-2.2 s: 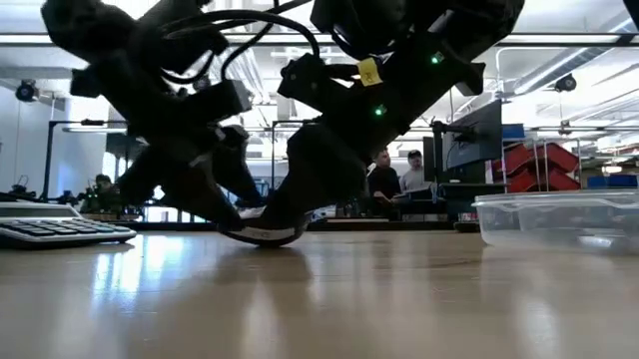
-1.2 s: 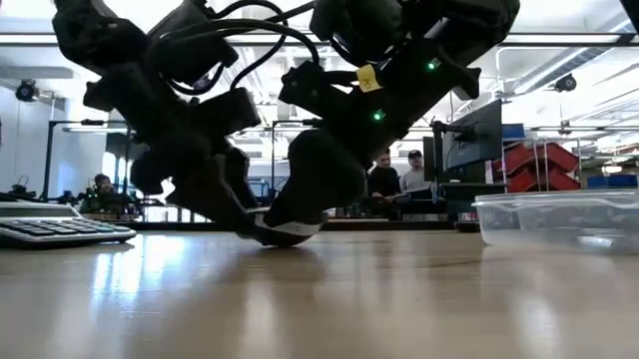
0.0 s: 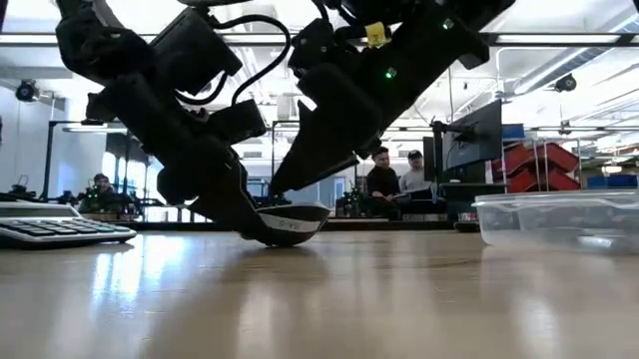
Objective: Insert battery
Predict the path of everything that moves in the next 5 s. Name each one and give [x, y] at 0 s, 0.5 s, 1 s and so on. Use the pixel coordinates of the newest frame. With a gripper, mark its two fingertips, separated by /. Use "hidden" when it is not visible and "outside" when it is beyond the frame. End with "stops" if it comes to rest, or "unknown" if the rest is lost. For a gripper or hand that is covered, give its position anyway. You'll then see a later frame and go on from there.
black computer mouse: [287, 224] [286, 223] [284, 225] [285, 225] [286, 225] [284, 226] [283, 226] [283, 226] [291, 217] stops
white battery cover: [303, 206] [303, 206] [302, 207] [303, 207] [307, 207] [332, 217] [371, 235] [384, 243] stops
left gripper: [269, 243]/[266, 224] [270, 242]/[266, 224] [267, 245]/[263, 225] [268, 245]/[264, 225] [269, 244]/[265, 225] [267, 245]/[263, 226] [265, 245]/[262, 226] [265, 245]/[262, 226] [277, 238]/[271, 221] [281, 233]/[275, 217] [281, 234]/[275, 218]
right gripper: [270, 193]/[291, 189] [275, 195]/[284, 192] [273, 207]/[279, 204] [277, 207]/[283, 205] [283, 206]/[289, 204] [288, 167]/[294, 165] [295, 94]/[301, 91] [303, 60]/[308, 57] [280, 10]/[285, 14] [297, 0]/[303, 0] [295, 0]/[301, 0]

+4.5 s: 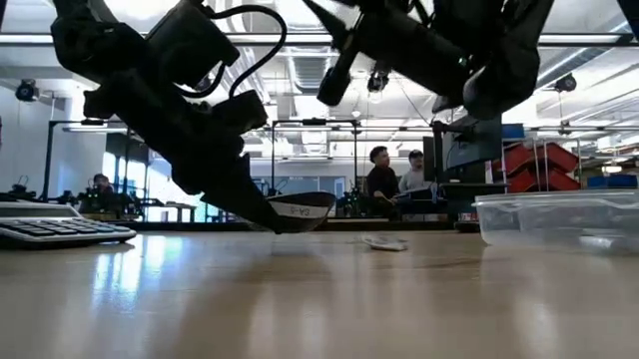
left gripper: [281, 233]/[275, 217] [281, 234]/[275, 218] [278, 237]/[272, 220] [278, 239]/[272, 223] [270, 242]/[265, 226] [268, 234]/[263, 218] [267, 231]/[262, 216] [268, 224]/[263, 212] [271, 221]/[266, 209] [271, 221]/[266, 209] [279, 214]/[273, 203]
right gripper: [297, 0]/[303, 0] [295, 0]/[301, 0] [326, 74]/[332, 78] [421, 138]/[428, 137] [431, 129]/[437, 130] [448, 136]/[456, 136] [530, 176]/[541, 176] [577, 195]/[597, 193] [589, 227]/[612, 224] [586, 236]/[605, 234] [587, 236]/[600, 234]

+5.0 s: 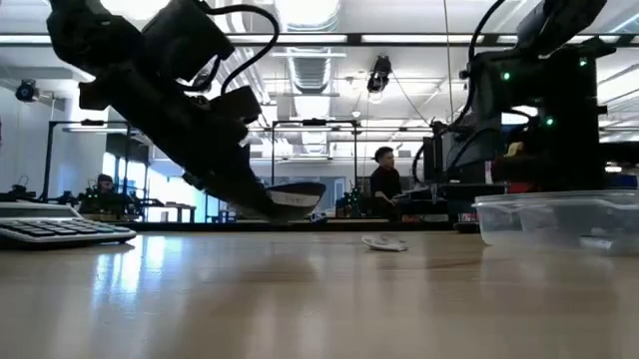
black computer mouse: [288, 201] [298, 168] [309, 135] [309, 131] [307, 135] [292, 163] [297, 167] [302, 161] stops
left gripper: [279, 214]/[273, 203] [298, 180]/[289, 171] [317, 145]/[306, 138] [318, 142]/[307, 134] [316, 147]/[305, 138] [297, 177]/[288, 166] [304, 182]/[294, 171] [309, 175]/[299, 165] stops
right gripper: [587, 236]/[600, 234] [475, 161]/[487, 162] [363, 86]/[374, 90] [336, 74]/[347, 78] [329, 78]/[340, 82] [469, 146]/[481, 148] [587, 214]/[600, 212] [582, 229]/[609, 227] [577, 234]/[602, 232] [570, 235]/[591, 233] [561, 235]/[576, 233]

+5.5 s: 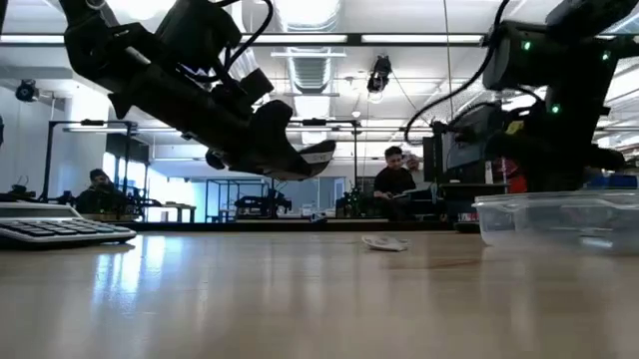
black computer mouse: [304, 160] [312, 130] [318, 107] [317, 106] [307, 118] [299, 148] [300, 169] [304, 201] [311, 222] stops
AA battery: hidden hidden [366, 42] [333, 59] [323, 88] [315, 123] [311, 148] [316, 184] [326, 202] [330, 203] [333, 204]
left gripper: [310, 174]/[301, 164] [325, 142]/[311, 134] [336, 118]/[319, 111] [333, 117]/[317, 111] [320, 132]/[305, 124] [310, 161]/[296, 153] [311, 182]/[297, 174] [317, 212]/[302, 205] [326, 233]/[309, 225] stops
right gripper: [552, 235]/[562, 233] [445, 118]/[454, 120] [353, 28]/[361, 33] [320, 45]/[328, 50] [310, 74]/[318, 78] [303, 112]/[312, 117] [301, 139]/[310, 142] [307, 175]/[316, 177] [317, 195]/[327, 196] [320, 197]/[333, 200] [325, 196]/[338, 200]

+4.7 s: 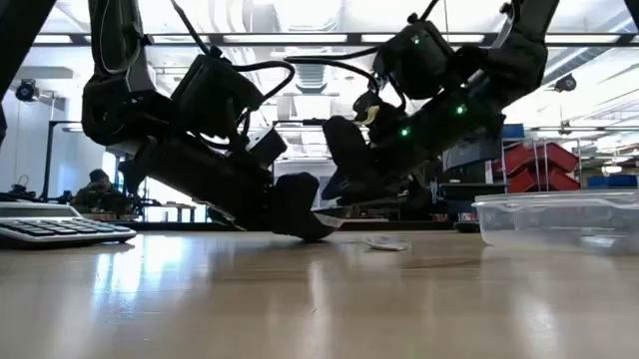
black computer mouse: [313, 221] [313, 222] [313, 223] [313, 223] [313, 223] [310, 224] [304, 224] [301, 224] [301, 224] [299, 224] [292, 224]
AA battery: [332, 203] [334, 205] [335, 206] [329, 209] [325, 210] [321, 210] [315, 209] [311, 208] [311, 208] [308, 208] [300, 208]
left gripper: [326, 234]/[309, 225] [324, 236]/[309, 225] [323, 237]/[309, 224] [323, 237]/[309, 224] [323, 237]/[309, 224] [318, 239]/[304, 225] [308, 240]/[296, 225] [305, 241]/[293, 225] [304, 241]/[293, 225] [296, 243]/[288, 225] [283, 245]/[277, 226]
right gripper: [321, 197]/[335, 201] [328, 196]/[340, 200] [334, 196]/[343, 199] [334, 203]/[343, 204] [341, 187]/[348, 186] [353, 168]/[360, 167] [351, 189]/[362, 188] [338, 228]/[357, 226] [343, 240]/[364, 237] [345, 212]/[358, 209] [348, 184]/[364, 182]

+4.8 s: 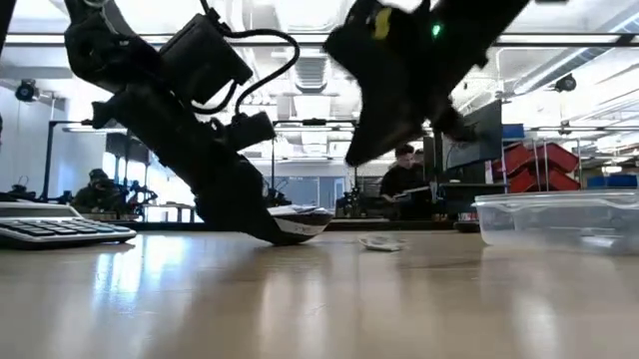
left gripper: [286, 244]/[281, 225] [280, 245]/[271, 227] [284, 245]/[274, 228] [292, 244]/[279, 228] [299, 243]/[285, 228] [302, 242]/[287, 228] [303, 242]/[288, 228] [304, 241]/[286, 229] [304, 239]/[283, 231] [300, 239]/[276, 237] [296, 240]/[270, 242]
right gripper: [346, 165]/[358, 163] [350, 214]/[373, 211] [347, 230]/[372, 225] [342, 238]/[366, 232] [337, 246]/[360, 238] [343, 238]/[361, 231] [338, 215]/[352, 210] [324, 192]/[341, 190] [327, 197]/[351, 199] [338, 215]/[369, 219] [348, 232]/[382, 235]

